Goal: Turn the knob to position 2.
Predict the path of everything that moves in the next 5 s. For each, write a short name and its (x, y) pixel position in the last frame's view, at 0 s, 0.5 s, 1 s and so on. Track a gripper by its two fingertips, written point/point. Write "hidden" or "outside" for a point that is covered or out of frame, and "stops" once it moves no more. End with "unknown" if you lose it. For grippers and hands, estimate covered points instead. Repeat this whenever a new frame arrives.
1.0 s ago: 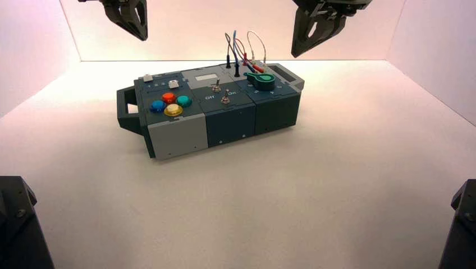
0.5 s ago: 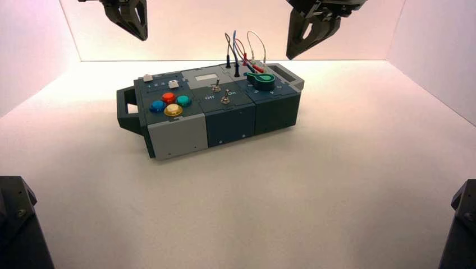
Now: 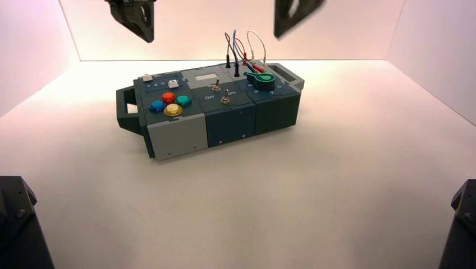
robot's left gripper: (152, 32)/(152, 32) (151, 36)/(151, 36) (149, 42)/(149, 42) (152, 41)/(152, 41) (153, 40)/(153, 40) (153, 40)/(153, 40) (153, 41)/(153, 41) (153, 42)/(153, 42) (153, 42)/(153, 42) stops
robot's right gripper: (278, 17)/(278, 17) (263, 33)/(263, 33) (254, 66)/(255, 66) (250, 74)/(250, 74) (247, 72)/(247, 72) (249, 69)/(249, 69) (257, 65)/(257, 65) (262, 65)/(262, 65) (261, 62)/(261, 62) (270, 49)/(270, 49) (265, 49)/(265, 49)

